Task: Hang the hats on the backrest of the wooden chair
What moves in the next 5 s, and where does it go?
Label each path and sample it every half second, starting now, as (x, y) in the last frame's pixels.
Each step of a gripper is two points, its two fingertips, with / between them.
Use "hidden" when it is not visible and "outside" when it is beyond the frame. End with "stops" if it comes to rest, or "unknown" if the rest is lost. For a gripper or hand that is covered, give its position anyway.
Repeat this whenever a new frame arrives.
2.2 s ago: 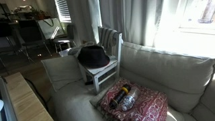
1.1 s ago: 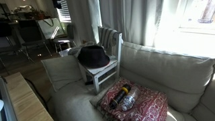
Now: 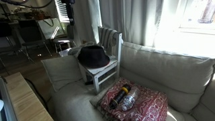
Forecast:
black hat: (93, 57) (93, 57) (93, 57) (93, 57) (94, 57) (93, 56) (91, 52) (86, 41) (77, 27) (73, 19) (79, 17)
gripper: (73, 26)/(73, 24) (86, 43)/(85, 39) (88, 50)/(88, 46) (88, 51)/(88, 49) (89, 51)/(89, 49) (89, 50)/(89, 50) (88, 45)/(88, 45) (82, 33)/(82, 33) (71, 18)/(71, 18) (67, 8)/(67, 7) (73, 1)/(73, 1)

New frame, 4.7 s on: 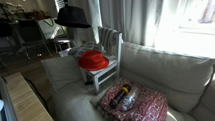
black hat: (72, 17) (83, 17) (94, 17) (98, 21) (98, 28) (97, 35) stops
gripper: (67, 8)/(67, 7) outside (86, 8)/(86, 8) (92, 17)/(92, 17) (91, 24)/(91, 24) (89, 19)/(87, 18) (87, 10)/(84, 11) (86, 11)/(84, 12) (90, 27)/(84, 26) (94, 45)/(86, 41) (95, 48)/(88, 44)

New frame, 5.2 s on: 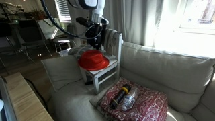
red sequined hat: (93, 61) (93, 61) (94, 61) (95, 61) (96, 61) (99, 60) (101, 55) (102, 53) (107, 47) (112, 33) (114, 30)
gripper: (95, 48)/(88, 44) (96, 55)/(91, 50) (100, 58)/(95, 52) (98, 58)/(96, 56) (100, 57)/(99, 57) (102, 52)/(101, 51) (105, 44)/(104, 44) (105, 44)/(104, 44) (110, 37)/(109, 37) (115, 21)/(115, 21) (117, 19)/(116, 19)

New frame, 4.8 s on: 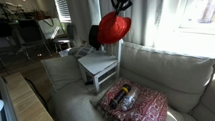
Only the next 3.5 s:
red sequined hat: (114, 28) (115, 33) (115, 38) (114, 40) (115, 41) (117, 42) stops
gripper: (116, 17)/(116, 17) (118, 25)/(117, 25) (123, 31)/(122, 30) (127, 33)/(122, 31) (135, 26)/(124, 23) (142, 4)/(129, 4) outside outside

